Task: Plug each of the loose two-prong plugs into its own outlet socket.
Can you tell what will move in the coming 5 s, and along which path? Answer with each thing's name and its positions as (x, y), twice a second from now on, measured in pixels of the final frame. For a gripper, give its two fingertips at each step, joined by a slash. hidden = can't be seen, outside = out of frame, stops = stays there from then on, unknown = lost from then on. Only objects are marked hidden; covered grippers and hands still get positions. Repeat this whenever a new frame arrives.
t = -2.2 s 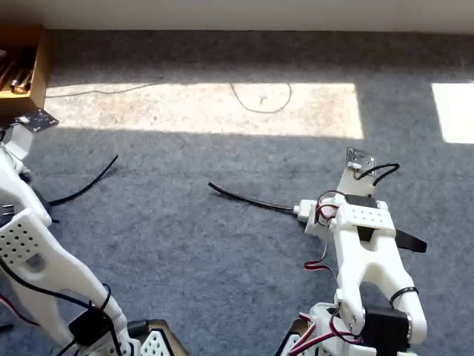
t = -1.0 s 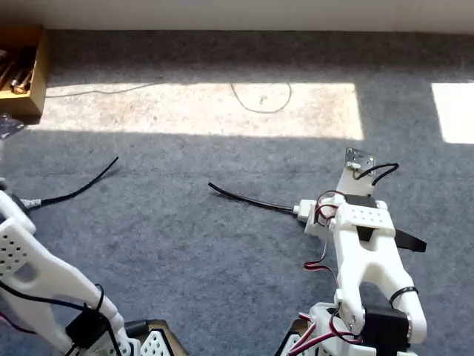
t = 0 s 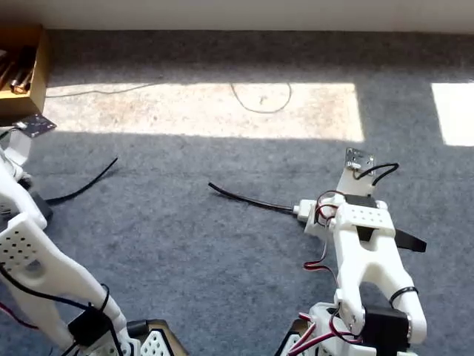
white two-prong plug with black cord: (24, 204) (78, 175) (131, 145) (237, 199) (254, 246) (252, 254) stops
white outlet socket with black cord: (315, 212) (315, 212) (315, 212) (315, 212) (315, 212) (315, 212) (315, 212) (315, 212) (315, 213) (313, 212) (258, 174)
left gripper: (23, 198)/(49, 219) (75, 169)/(94, 187) (128, 139)/(140, 156) (234, 193)/(238, 209) (269, 237)/(276, 261) (263, 183)/(288, 222) (293, 197)/(299, 233) (301, 205)/(302, 243) (303, 204)/(306, 239) (303, 202)/(306, 227) (247, 169)/(251, 194)
right gripper: (330, 231)/(427, 247) (355, 233)/(448, 253) (380, 234)/(470, 258) (380, 269)/(473, 307) (411, 325)/(473, 349) outside outside outside outside outside outside

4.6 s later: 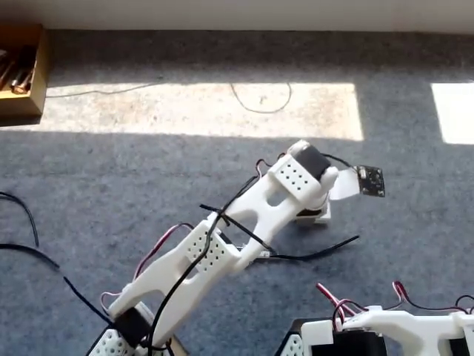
white outlet socket with black cord: (312, 211) (245, 165) (162, 231) (162, 249) (163, 268) (162, 277) (163, 262) (180, 242) (174, 234) (174, 234) (179, 242)
left gripper: (303, 202)/(306, 223) (233, 160)/(238, 187) (144, 225)/(147, 253) (148, 241)/(153, 273) (151, 258)/(158, 293) (153, 266)/(161, 300) (158, 254)/(165, 276) (172, 234)/(179, 254) (153, 223)/(164, 241) (95, 193)/(116, 206) (138, 210)/(152, 224)
right gripper: outside outside (379, 261)/(473, 270) (352, 257)/(445, 236) (325, 253)/(416, 202) (308, 252)/(397, 184) (305, 259)/(391, 193) (305, 262)/(387, 192) (305, 262)/(384, 190) (305, 261)/(383, 185) (301, 271)/(373, 193)

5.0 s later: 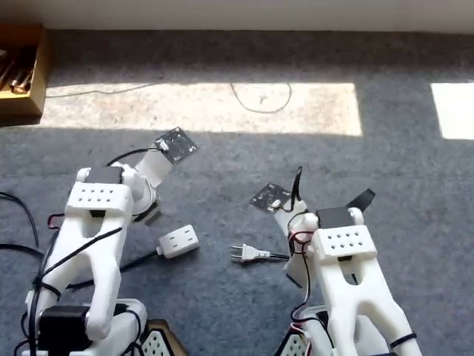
white two-prong plug with black cord: (252, 254) (252, 254) (252, 254) (252, 254) (252, 254) (248, 250) (230, 229) (212, 209) (211, 182) (198, 216) (187, 243)
left gripper: (138, 210)/(152, 224) (91, 203)/(123, 199) (36, 240)/(57, 239) (41, 249)/(60, 246) (43, 252)/(61, 248) (44, 249)/(65, 245) (48, 231)/(85, 227) (51, 213)/(105, 208) (74, 194)/(144, 203) (117, 219)/(199, 226) (118, 209)/(193, 219)
right gripper: (301, 271)/(373, 193) (278, 268)/(304, 211) (274, 271)/(278, 216) (269, 271)/(277, 221) (263, 272)/(271, 224) (253, 259)/(255, 237) (233, 241)/(240, 223) (213, 224)/(225, 209) (210, 196)/(224, 185) (199, 230)/(212, 221) (187, 254)/(201, 242)

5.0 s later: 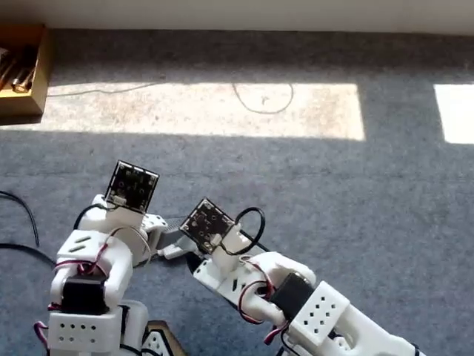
white two-prong plug with black cord: (187, 243) (194, 226) (198, 223) (200, 233) (212, 238) (207, 228) (197, 213) (187, 223) (175, 235) (187, 231) (190, 231)
left gripper: (118, 209)/(193, 219) (120, 211)/(194, 220) (117, 211)/(190, 220) (121, 210)/(195, 220) (81, 201)/(160, 197) (43, 190)/(103, 178) (8, 178)/(43, 161) (0, 186)/(16, 167) (0, 191)/(11, 173) stops
right gripper: (187, 254)/(201, 242) (194, 234)/(208, 224) (199, 230)/(213, 222) (201, 238)/(215, 228) (210, 245)/(223, 234) (201, 233)/(217, 224) (188, 218)/(207, 211) (180, 222)/(197, 222) (167, 232)/(185, 233) (179, 228)/(196, 231) (183, 228)/(200, 231)

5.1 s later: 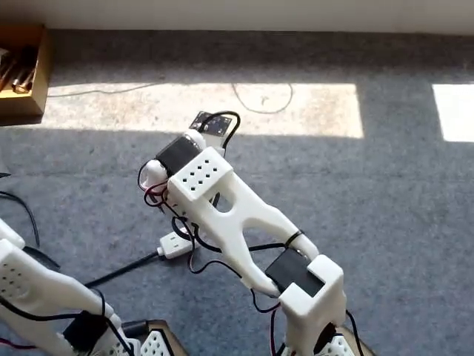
white two-prong plug with black cord: (190, 231) (188, 237) (185, 234) (185, 233) (186, 232) (180, 241) (181, 245) (181, 246) (182, 245) (183, 245) (175, 232)
left gripper: (0, 192)/(11, 174) (0, 192)/(11, 174) (0, 192)/(11, 173) (0, 191)/(9, 171) (0, 191)/(9, 171) outside outside outside outside (173, 239)/(198, 272) (169, 230)/(187, 250)
right gripper: (183, 228)/(200, 231) (180, 234)/(197, 236) (177, 231)/(194, 234) (177, 230)/(194, 232) (180, 228)/(196, 232) (173, 237)/(195, 238) (171, 240)/(221, 236) (214, 246)/(280, 243) (268, 253)/(348, 252) (321, 260)/(416, 261) (332, 261)/(430, 263)

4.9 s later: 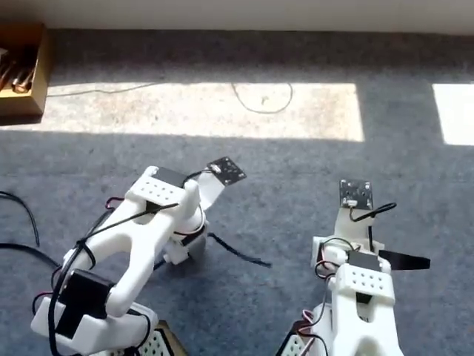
white two-prong plug with black cord: (185, 240) (135, 201) (1, 199) (2, 200) (3, 201) hidden (4, 200) stops
white outlet socket with black cord: (183, 248) (133, 211) (2, 214) (4, 215) (5, 216) hidden (5, 217) stops
left gripper: (179, 237)/(198, 259) (130, 200)/(145, 217) (0, 200)/(9, 215) (0, 188)/(16, 179) (0, 177)/(23, 144) (19, 167)/(105, 158) (67, 206)/(139, 202) (105, 210)/(171, 223) (121, 227)/(149, 233) (129, 239)/(141, 242) (131, 245)/(142, 248)
right gripper: (332, 261)/(430, 263) (332, 261)/(430, 263) (332, 261)/(430, 263) (332, 258)/(432, 260) (333, 255)/(434, 257) (337, 230)/(448, 236) (318, 220)/(429, 247) (320, 219)/(431, 247) (316, 233)/(357, 242) (314, 239)/(327, 240) (314, 239)/(327, 240)

